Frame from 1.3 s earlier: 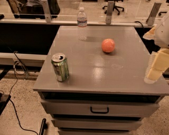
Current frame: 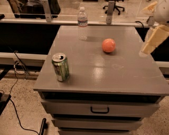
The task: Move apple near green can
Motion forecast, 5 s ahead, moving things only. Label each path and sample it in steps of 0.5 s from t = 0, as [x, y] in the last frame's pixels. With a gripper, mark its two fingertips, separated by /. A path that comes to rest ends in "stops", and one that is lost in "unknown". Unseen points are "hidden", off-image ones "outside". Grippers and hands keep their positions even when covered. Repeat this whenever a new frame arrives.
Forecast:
red apple: [108, 46] [108, 46] [108, 46] [108, 46] [108, 46] [107, 46] [103, 46] [99, 46] [89, 49] [84, 55] [79, 59]
robot gripper: [142, 55]/[142, 11] [129, 46]/[130, 11] [118, 43]/[122, 16] [112, 45]/[116, 22] [108, 49]/[111, 30] [104, 53]/[106, 37] [101, 53]/[101, 38] [97, 53]/[96, 40] [89, 57]/[86, 44] [85, 63]/[80, 49] [81, 67]/[74, 52]

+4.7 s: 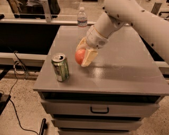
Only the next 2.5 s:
red apple: [82, 57] [77, 60] [71, 64] stops
robot gripper: [84, 66]/[78, 51] [79, 69]/[72, 53] [73, 73]/[65, 57] [72, 73]/[65, 57] [72, 73]/[64, 57] [77, 77]/[62, 50]

